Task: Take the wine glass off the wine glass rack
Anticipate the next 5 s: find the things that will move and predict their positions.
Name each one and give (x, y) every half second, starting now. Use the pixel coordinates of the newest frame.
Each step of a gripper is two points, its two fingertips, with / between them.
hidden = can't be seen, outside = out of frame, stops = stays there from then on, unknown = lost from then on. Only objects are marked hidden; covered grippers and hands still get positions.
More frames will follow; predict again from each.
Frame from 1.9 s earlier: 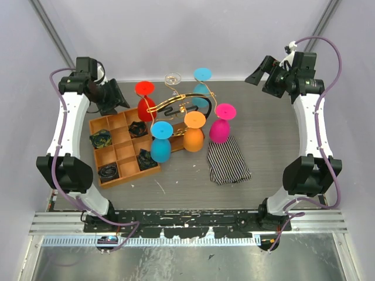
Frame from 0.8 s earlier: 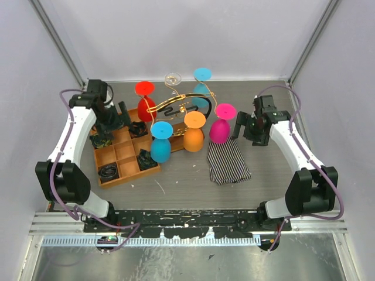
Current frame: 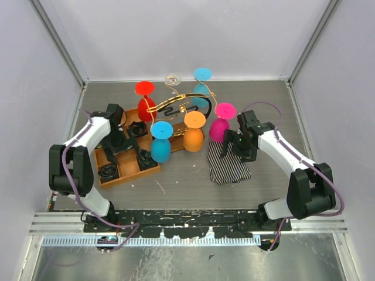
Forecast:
wooden compartment tray: (124, 148) (113, 139) (98, 131) (88, 134) stops
black and white striped cloth: (228, 161) (228, 161) (228, 161) (228, 161) (231, 162) (256, 146) (282, 130) (289, 127) stops
robot's left gripper: (119, 163)/(136, 154) (110, 160)/(127, 150) (93, 150)/(108, 140) (77, 160)/(91, 147) (94, 147)/(108, 134) (97, 145)/(111, 130) (103, 146)/(116, 131) (109, 141)/(124, 128) (110, 133)/(125, 119) (114, 134)/(129, 120) (112, 134)/(128, 121)
robot's right gripper: (222, 157)/(241, 161) (222, 156)/(241, 161) (223, 157)/(243, 161) (224, 157)/(244, 161) (223, 167)/(243, 170) (252, 151)/(271, 156) (274, 131)/(292, 138) (267, 110)/(286, 117) (245, 93)/(250, 96) (232, 106)/(237, 111) (233, 107)/(238, 112)

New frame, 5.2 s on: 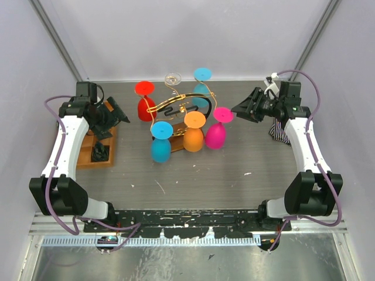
pink wine glass: (219, 128) (222, 125) (223, 124) (224, 119) (220, 113) (241, 101) (270, 87) (285, 100) (286, 104) (283, 101) (276, 99)
robot's left gripper: (112, 135)/(128, 121) (112, 136)/(128, 122) (113, 136)/(129, 123) (113, 137)/(129, 124) (114, 138)/(130, 125) (113, 139)/(129, 126) (112, 139)/(128, 125) (115, 142)/(129, 128) stops
robot's right gripper: (232, 110)/(237, 114) (232, 108)/(236, 112) (231, 113)/(231, 113) (229, 109)/(229, 109) (226, 103)/(226, 103) (245, 76)/(245, 76) (253, 82)/(253, 82) (269, 99)/(269, 99) (267, 108)/(267, 107) (262, 112)/(264, 111) (258, 110)/(266, 106)

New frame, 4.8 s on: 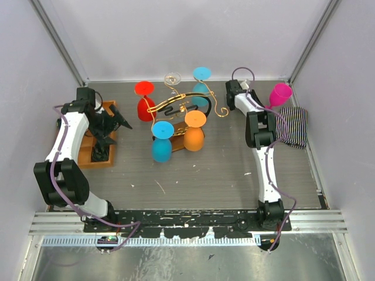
light blue wine glass: (201, 87) (201, 87) (201, 87) (201, 87) (201, 87) (201, 87) (200, 86) (198, 83) (198, 83) (206, 84) (225, 81)
robot's right gripper: (260, 111)/(264, 109) (246, 107)/(256, 104) (225, 99)/(233, 101) (223, 65)/(227, 70) (209, 66)/(212, 71) (210, 69)/(214, 74) (205, 75)/(207, 77) (205, 73)/(205, 73) (203, 73)/(203, 73) (209, 78)/(209, 78) (234, 68)/(234, 68)

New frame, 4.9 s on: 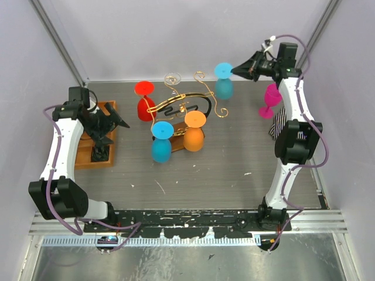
light blue wine glass: (224, 81) (237, 81) (257, 75) (264, 77) (268, 80) (264, 81) (255, 83) stops
robot's left gripper: (114, 142)/(128, 127) (115, 141)/(129, 126) (118, 145)/(131, 130) (119, 146)/(133, 132) (121, 147)/(134, 133) (120, 145)/(133, 130) (120, 145)/(133, 131) (118, 146)/(132, 132) (116, 146)/(130, 132) stops
robot's right gripper: (231, 72)/(231, 72) (237, 69)/(237, 69) (239, 75)/(240, 75) (248, 82)/(248, 82) (248, 89)/(248, 89) (247, 92)/(247, 92) (240, 99)/(246, 93) (229, 105)/(241, 96) (215, 117)/(228, 113) (223, 85)/(234, 85) (212, 91)/(222, 91)

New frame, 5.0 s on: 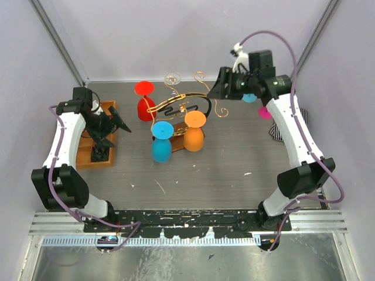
orange wine glass: (195, 131) (195, 131) (193, 131) (193, 130) (193, 128) (197, 124) (195, 128) (190, 130) (198, 121) (206, 124) (247, 135)
robot's right gripper: (209, 96)/(219, 96) (200, 115)/(209, 116) (200, 119)/(205, 119) (199, 120)/(203, 120) (199, 119)/(200, 119) (196, 115)/(196, 115) (195, 117)/(195, 117) (192, 123)/(192, 123) (196, 112)/(196, 112) (206, 114)/(206, 115) (240, 125)/(240, 125)

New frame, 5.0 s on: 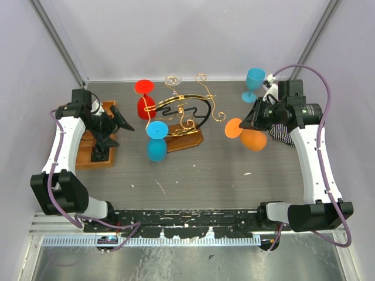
orange wine glass: (247, 135) (284, 139) (281, 126) (283, 133) (291, 135) (290, 133) (286, 133) (280, 138) stops
robot's left gripper: (119, 144)/(133, 130) (120, 145)/(133, 131) (120, 145)/(133, 131) (120, 146)/(133, 131) (120, 146)/(133, 132) (120, 146)/(134, 132) (120, 146)/(134, 132) (120, 146)/(134, 132) (119, 147)/(133, 133) (120, 135)/(129, 126) (136, 125)/(142, 119)
robot's right gripper: (241, 126)/(241, 126) (270, 131)/(270, 131) (259, 125)/(259, 125) (261, 134)/(262, 134) (268, 139)/(268, 139) (270, 141)/(270, 141) (265, 145)/(271, 141) (248, 146)/(259, 142) (225, 134)/(237, 134) (237, 97)/(247, 98) (218, 79)/(227, 81)

